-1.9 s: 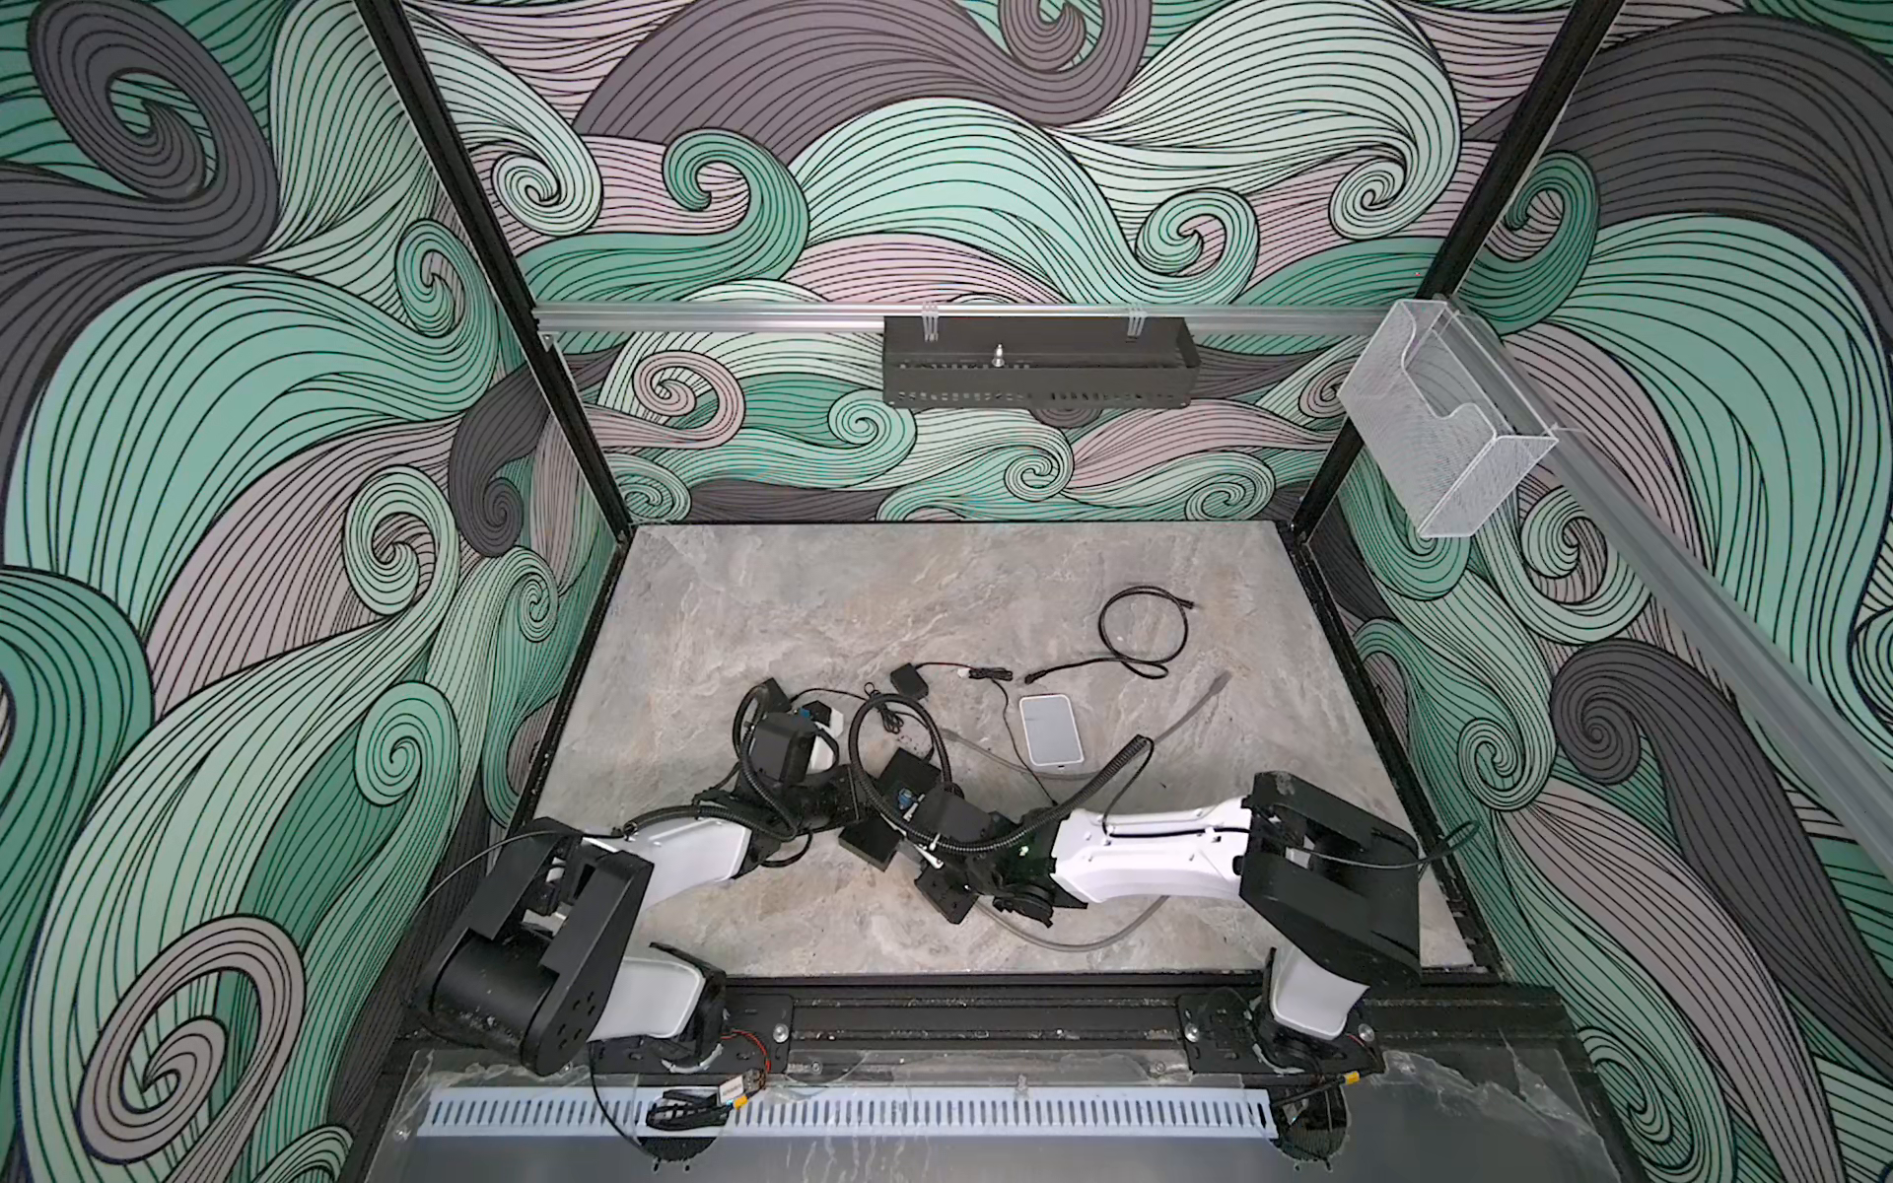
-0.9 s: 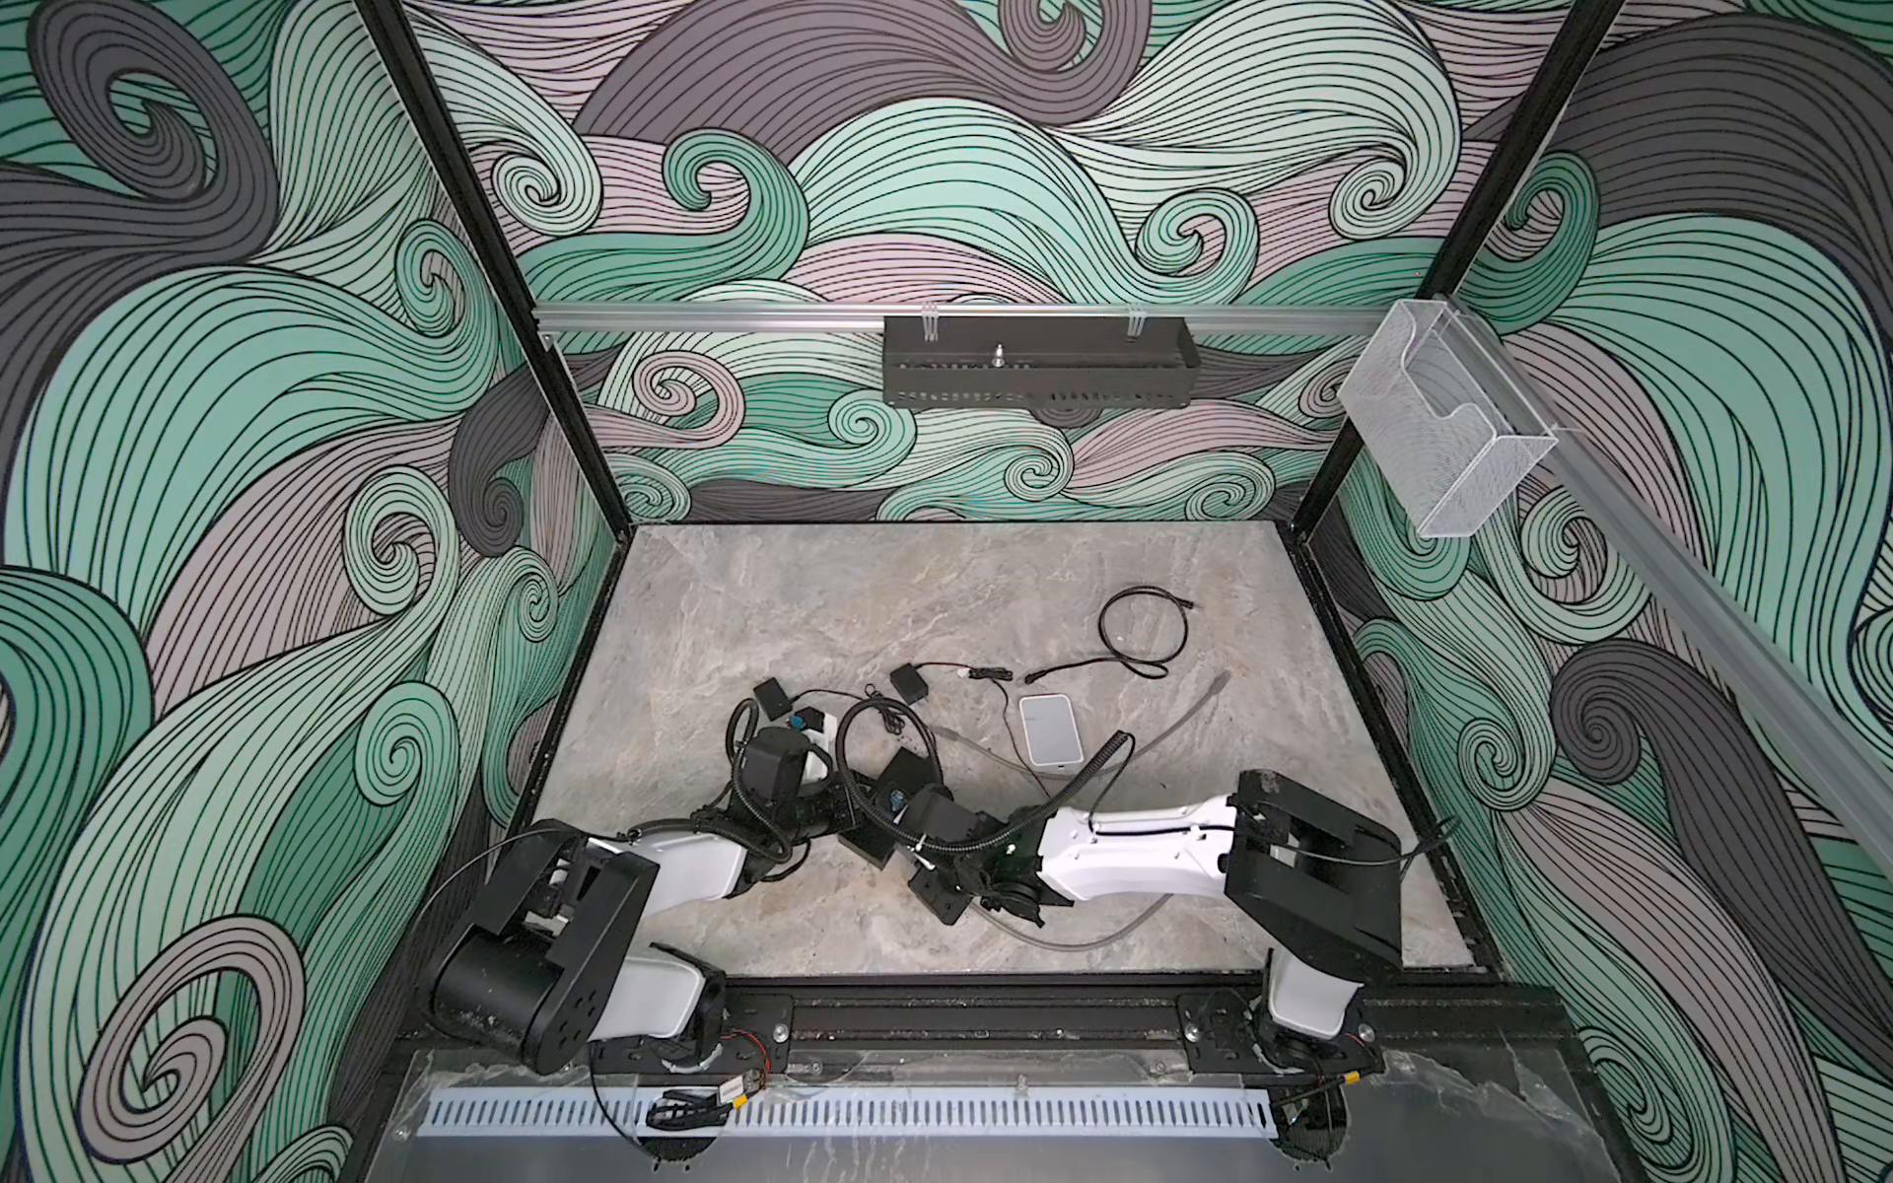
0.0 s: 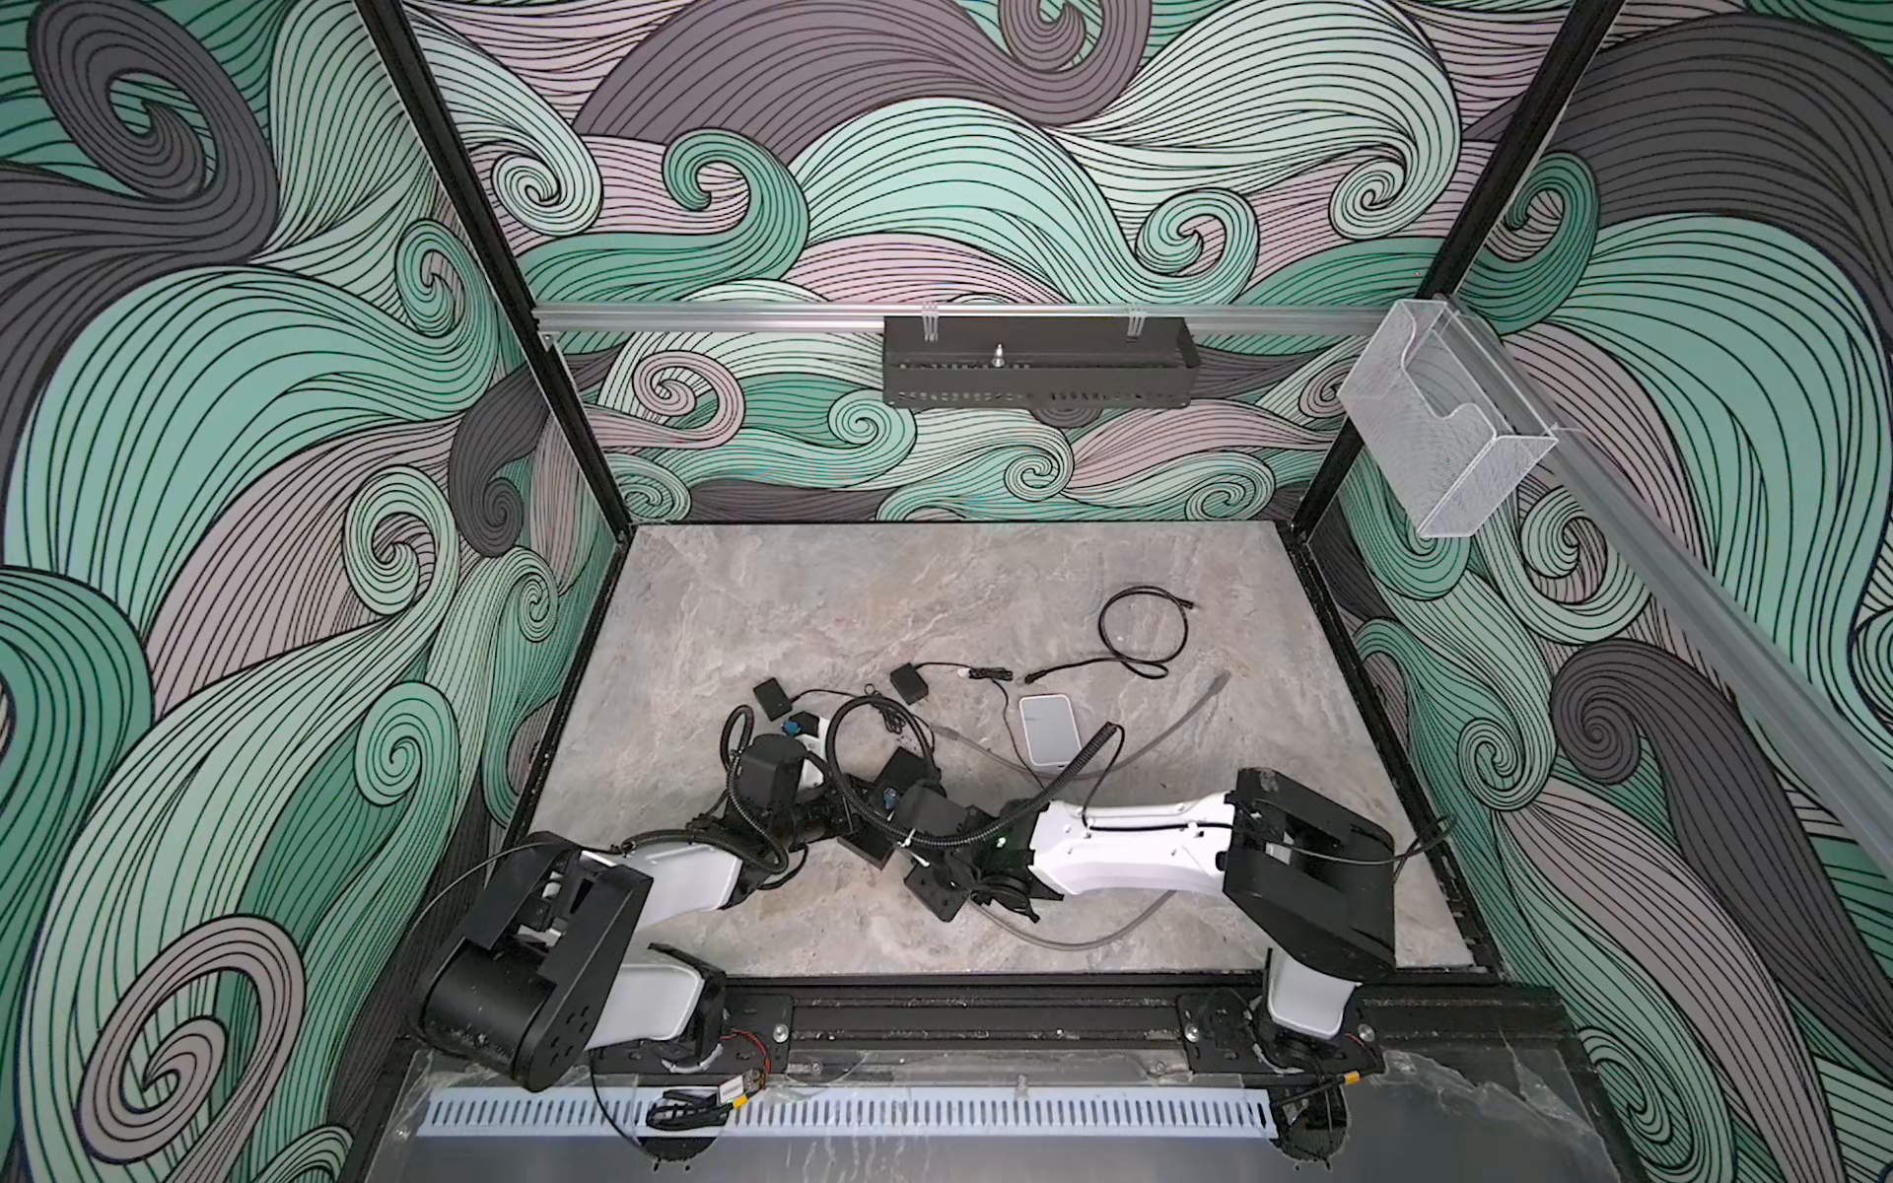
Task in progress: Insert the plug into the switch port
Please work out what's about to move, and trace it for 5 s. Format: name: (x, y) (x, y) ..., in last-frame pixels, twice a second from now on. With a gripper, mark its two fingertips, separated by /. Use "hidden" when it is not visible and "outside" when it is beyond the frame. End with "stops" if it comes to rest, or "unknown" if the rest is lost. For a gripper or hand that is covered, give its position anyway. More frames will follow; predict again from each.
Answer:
grey ethernet cable: (1077, 946) (1074, 950) (1077, 948) (1088, 929) (1088, 931) (1088, 935) (1088, 932) (1094, 932) (1104, 924) stops
robot's left gripper: (866, 803)/(881, 799) (862, 806)/(877, 801) (865, 808)/(881, 803) (868, 813)/(884, 809) (870, 817)/(887, 813) (875, 817)/(892, 814) (870, 820)/(888, 817) (872, 830)/(894, 825) stops
robot's right gripper: (923, 865)/(926, 861) (913, 873)/(916, 868) (920, 874)/(923, 869) (929, 868)/(931, 863) (931, 866)/(933, 862) (931, 869)/(934, 864) (930, 866)/(933, 861) (943, 864)/(946, 859) (941, 873)/(957, 843) (967, 882)/(980, 855) (958, 884)/(970, 858)

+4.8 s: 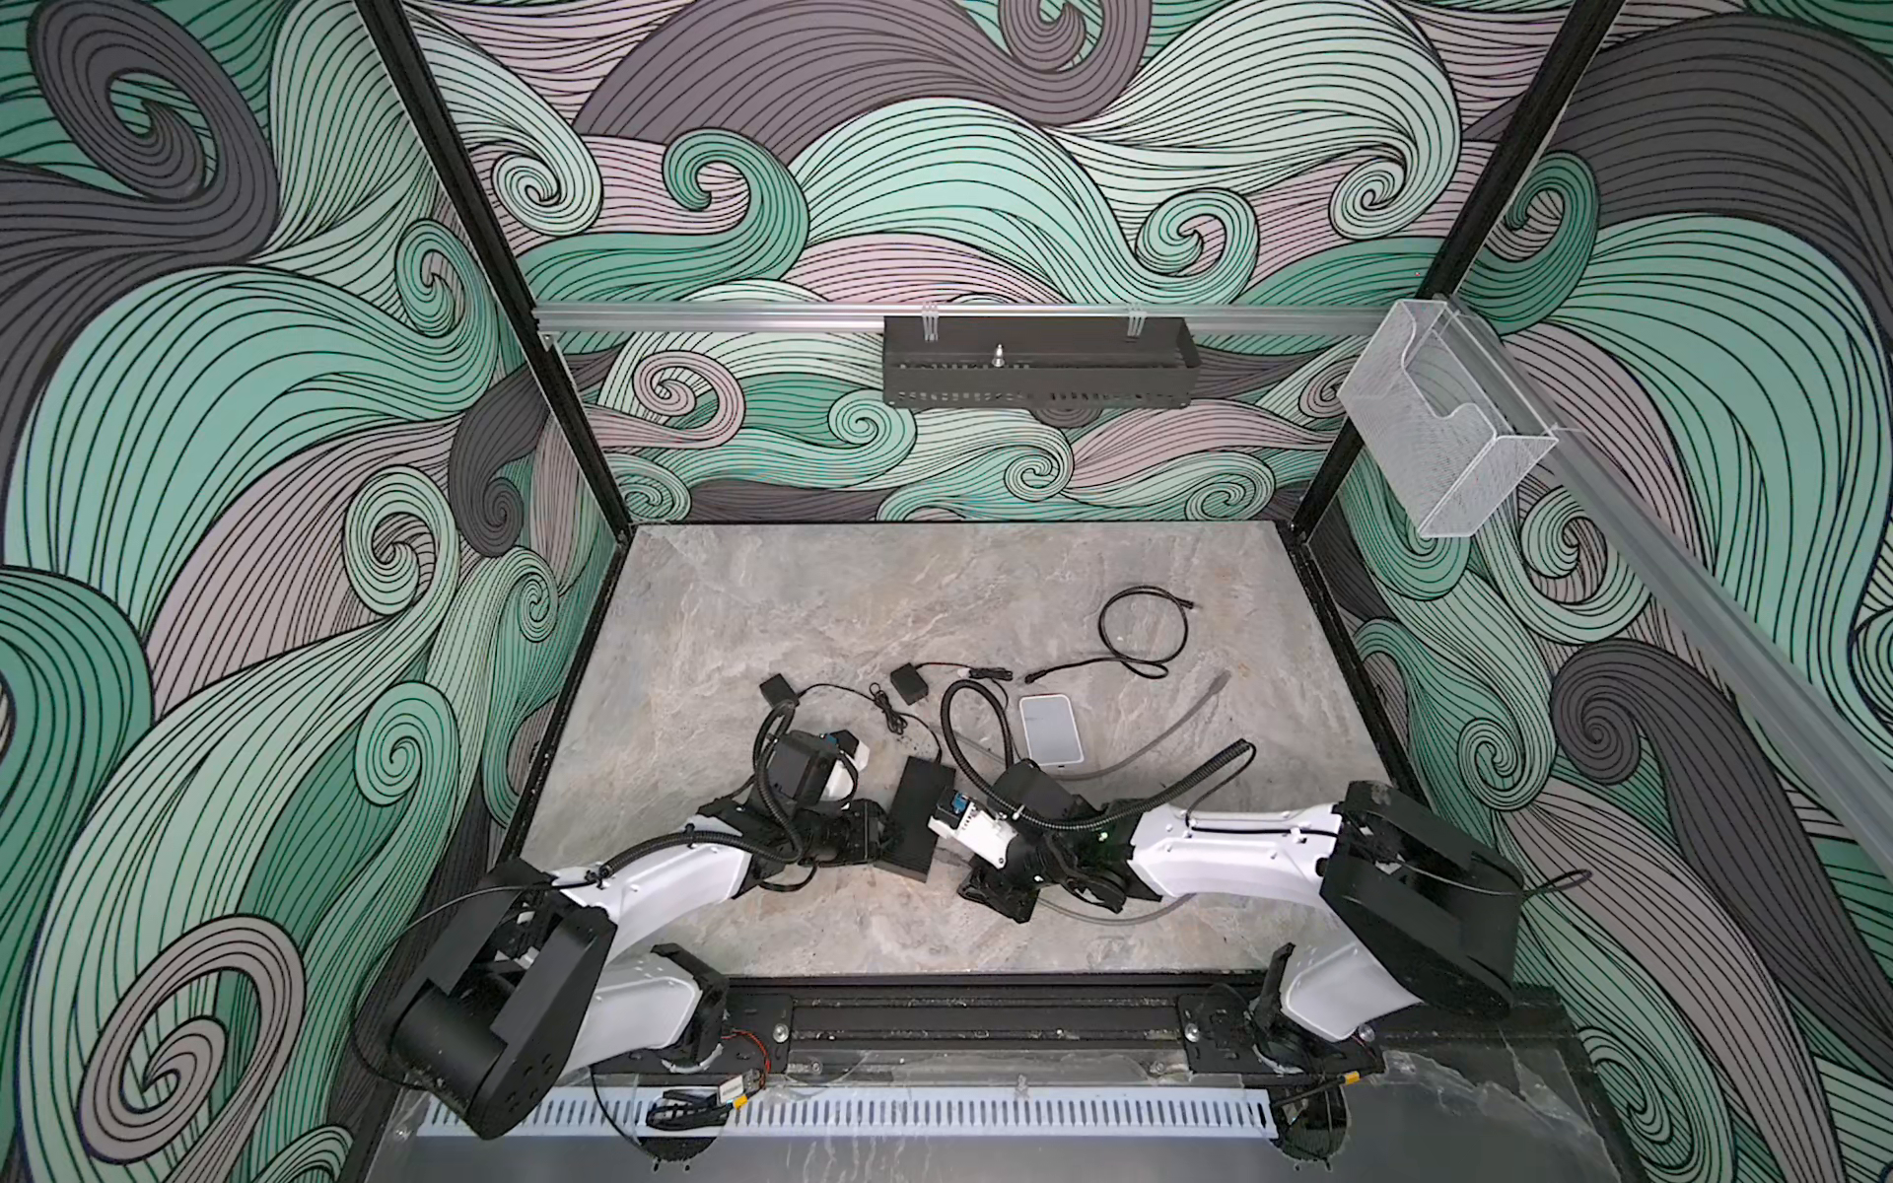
robot's right gripper: (962, 893)/(973, 867) (956, 873)/(966, 851) (950, 865)/(953, 859) (944, 862)/(947, 856) (938, 853)/(942, 847) stops

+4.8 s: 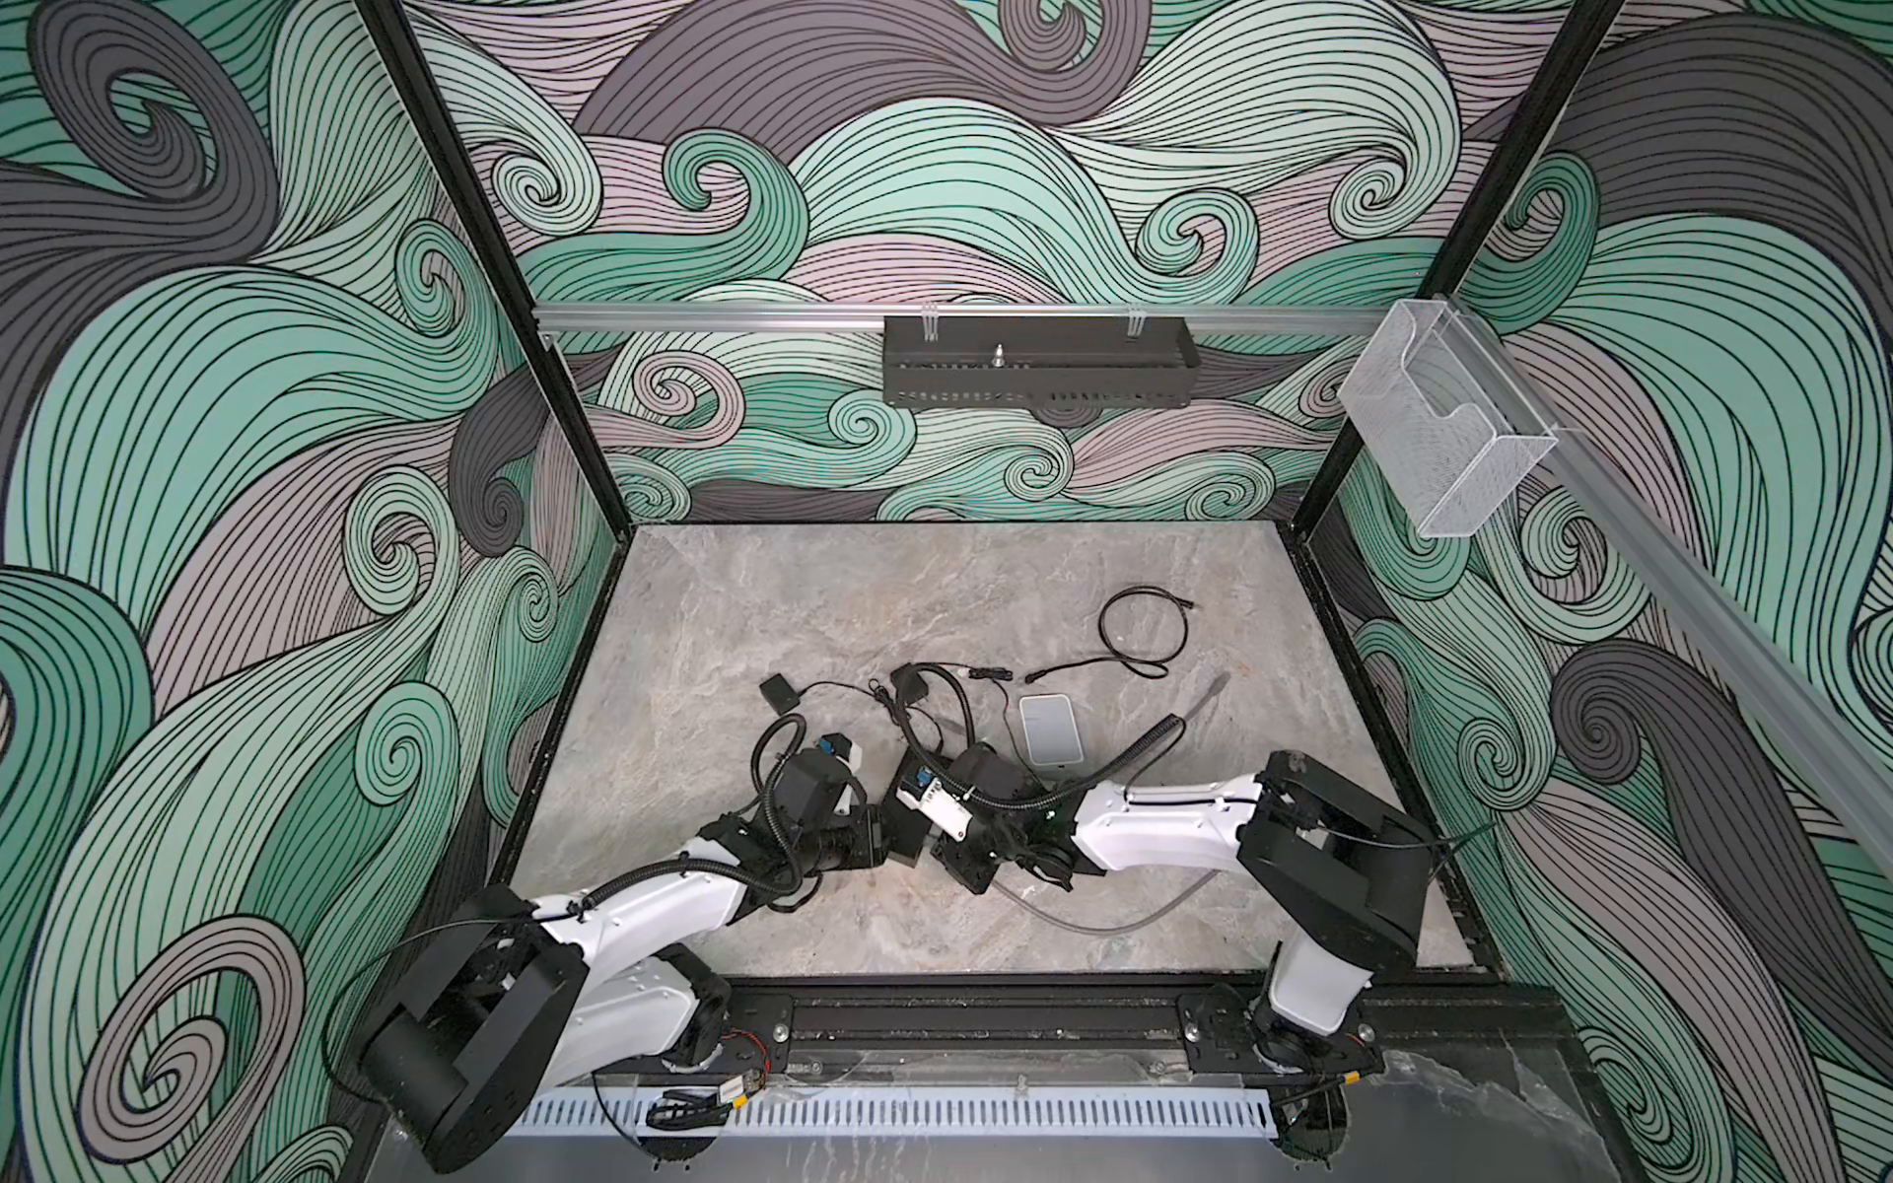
black network switch: (914, 807) (880, 820) (864, 827) stops
grey ethernet cable: (1094, 929) (1071, 943) (1060, 950) stops
grey ethernet cable: (1088, 775) (1088, 775) (1088, 775) (1088, 775) (1088, 775) (1092, 776) (1128, 799) (1173, 847) (1189, 882) stops
robot's left gripper: (870, 837)/(899, 834) (819, 757)/(886, 754) (763, 766)/(839, 769) (798, 760)/(868, 763) (863, 701)/(912, 705) (863, 706)/(904, 704) (859, 699)/(900, 696) (874, 701)/(904, 700) (934, 724)/(947, 745) (963, 768)/(970, 801) (959, 785)/(965, 827)
robot's right gripper: (935, 851)/(939, 845) (910, 857)/(914, 852) (874, 891)/(893, 862) (1011, 767)/(1043, 752) (989, 764)/(1011, 748) (974, 749)/(989, 736) (999, 789)/(1000, 787) (1025, 810)/(1027, 808) (1027, 824)/(1028, 821) stops

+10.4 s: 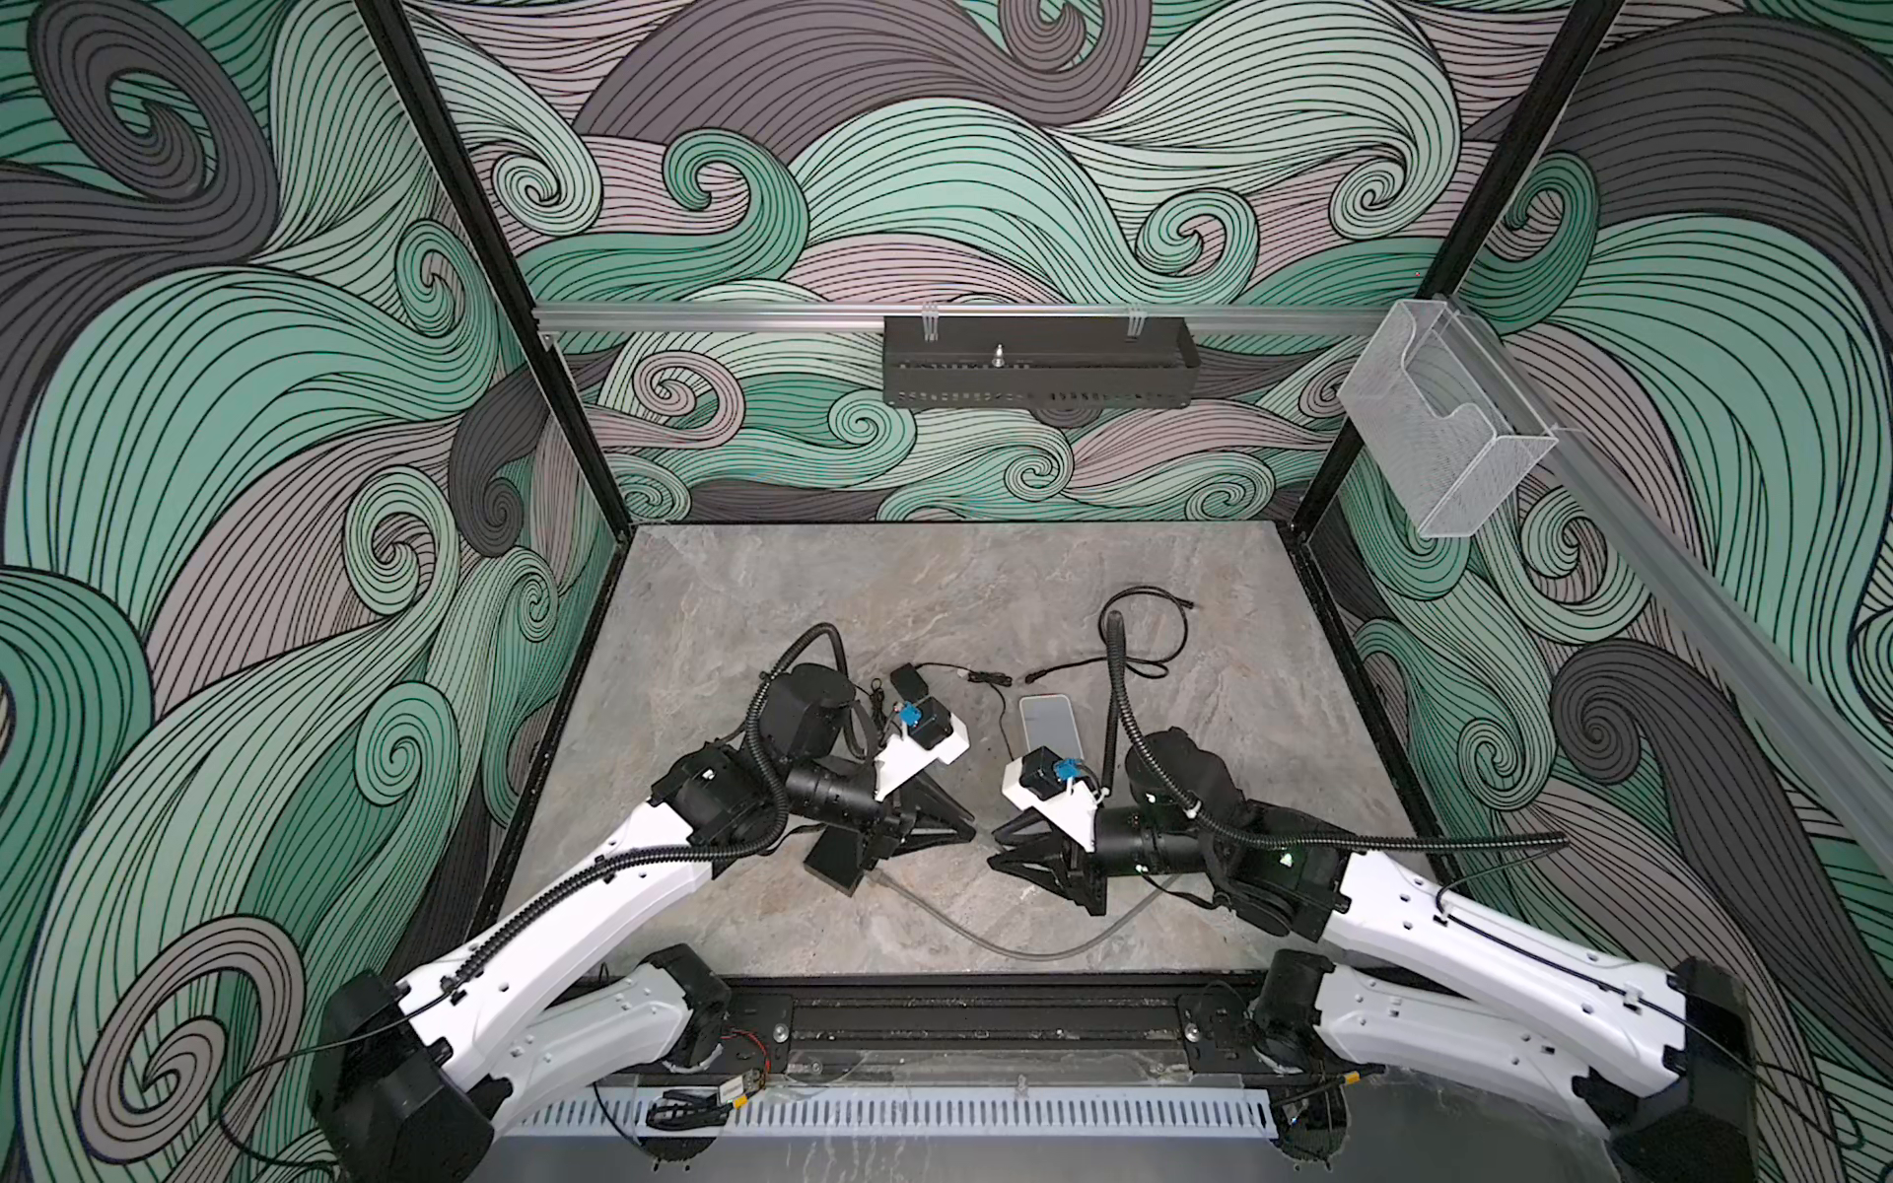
grey ethernet cable: (1130, 878) (1118, 881) (1118, 881) (1118, 881) (1120, 879) (1156, 881) (1120, 893) (1101, 891) (1091, 885) stops
robot's left gripper: (971, 825)/(972, 834) (972, 836)/(973, 846) (972, 839)/(973, 848) (973, 840)/(973, 849) (962, 800)/(976, 846) (847, 802)/(892, 800) (809, 808)/(849, 798) (828, 807)/(859, 799) (839, 806)/(865, 800) stops
robot's right gripper: (990, 861)/(994, 839) (988, 866)/(989, 849) (982, 870)/(985, 836) (979, 869)/(980, 852) (983, 856)/(984, 849) (991, 831)/(994, 825) (939, 861)/(942, 856) (923, 853)/(926, 848) (914, 841)/(917, 835) stops

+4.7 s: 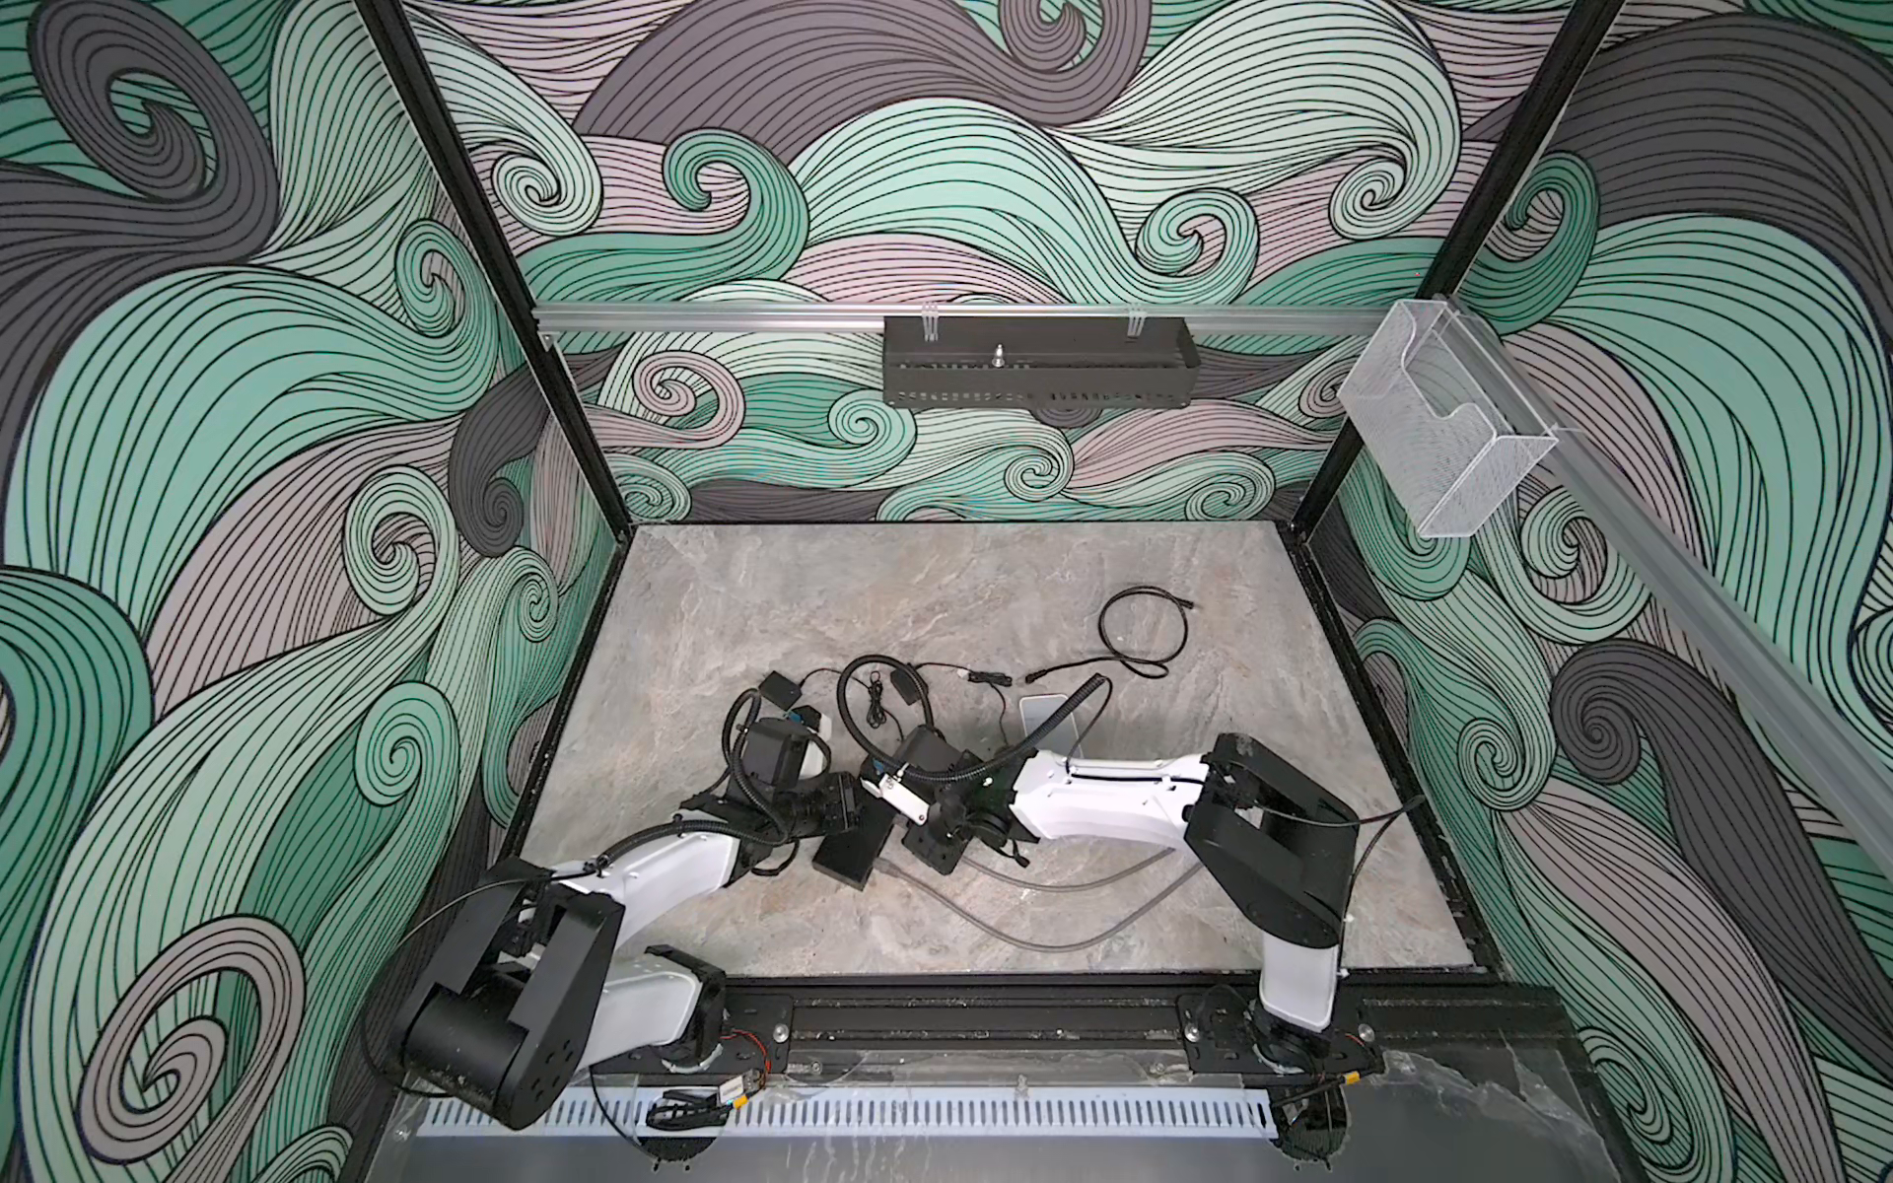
robot's left gripper: (847, 803)/(871, 799) (848, 801)/(871, 797) (852, 802)/(873, 798) (879, 812)/(897, 808) (882, 813)/(900, 810) (888, 805)/(904, 802) (887, 794)/(903, 791) (881, 783)/(897, 780) (879, 786)/(902, 783) (851, 761)/(896, 749) (802, 707)/(849, 702)
robot's right gripper: (919, 835)/(922, 830) (915, 839)/(918, 834) (918, 835)/(921, 829) (940, 855)/(943, 850) (945, 848)/(948, 843) (947, 842)/(950, 837) (942, 829)/(945, 824) (931, 819)/(934, 814) (935, 815)/(938, 810) (921, 790)/(924, 785) (908, 843)/(910, 837)

